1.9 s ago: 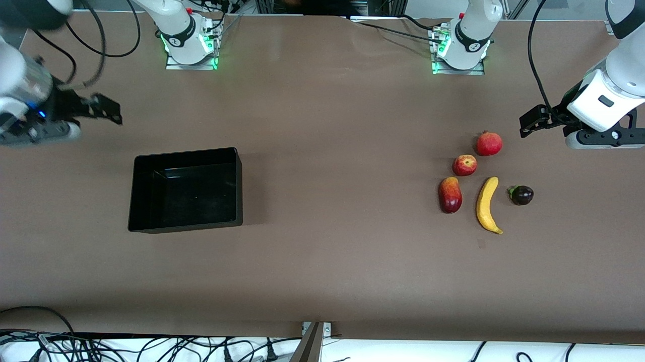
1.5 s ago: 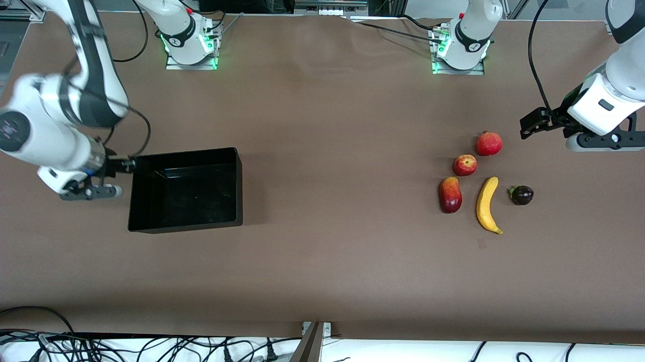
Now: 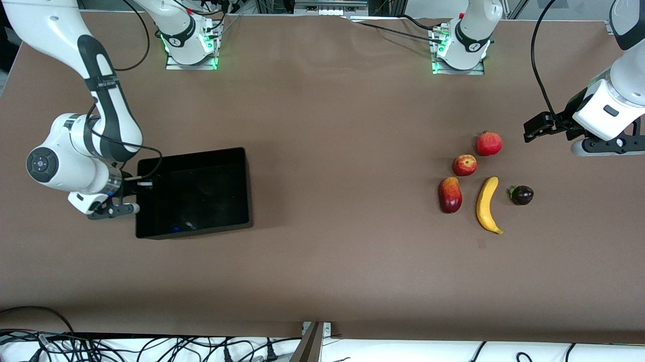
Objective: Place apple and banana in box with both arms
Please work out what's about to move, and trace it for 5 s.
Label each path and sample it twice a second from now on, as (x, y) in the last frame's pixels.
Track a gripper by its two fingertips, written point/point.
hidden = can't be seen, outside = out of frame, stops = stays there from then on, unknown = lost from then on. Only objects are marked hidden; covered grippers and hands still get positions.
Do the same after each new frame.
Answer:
black box: (193, 193) (270, 191) (347, 190) (390, 189) (397, 189) (395, 194) stops
red-yellow apple: (465, 165) (465, 165) (465, 165) (465, 165) (465, 165) (465, 165) (465, 165) (465, 165) (465, 167) (446, 171) (409, 178)
robot's left gripper: (526, 139)/(565, 137) (526, 139)/(565, 137) (526, 139)/(565, 137) (525, 139)/(564, 137) (488, 142)/(523, 142) (464, 159)/(493, 160) (458, 161)/(484, 164) (454, 162)/(478, 165) (464, 165)/(483, 167) (426, 164)/(446, 163) (401, 178)/(419, 178)
robot's right gripper: (148, 192)/(148, 191) (229, 189)/(230, 189) (317, 181)/(318, 181) (336, 186)/(337, 186) (346, 183)/(347, 183) (333, 187)/(351, 187) (270, 186)/(304, 184) (151, 153)/(190, 148) (99, 119)/(138, 114) (80, 116)/(119, 113) (71, 116)/(112, 114)

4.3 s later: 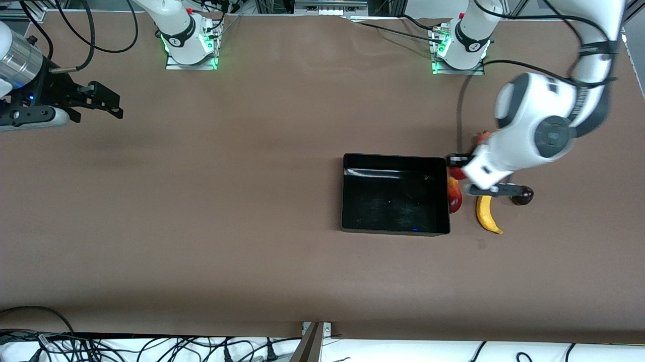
red-yellow apple: (460, 169) (419, 176) (409, 178) (409, 178) (409, 178) (409, 178) (409, 178) (409, 178) hidden (409, 178) (409, 178)
yellow banana: (487, 206) (487, 206) (487, 206) (487, 206) (487, 206) (491, 205) (506, 206) (441, 194) (384, 196) (373, 196) (373, 196)
robot's left gripper: (450, 165)/(471, 165) (405, 175)/(424, 175) (397, 180)/(420, 179) (459, 196)/(490, 195) (478, 205)/(505, 208) (480, 204)/(492, 206) (494, 207)/(504, 209) (425, 193)/(436, 195) (362, 193)/(372, 195) (371, 198)/(396, 199) (463, 179)/(498, 181)
robot's right gripper: (81, 119)/(120, 115) (74, 117)/(115, 114) (68, 118)/(109, 116) (68, 122)/(108, 120) stops

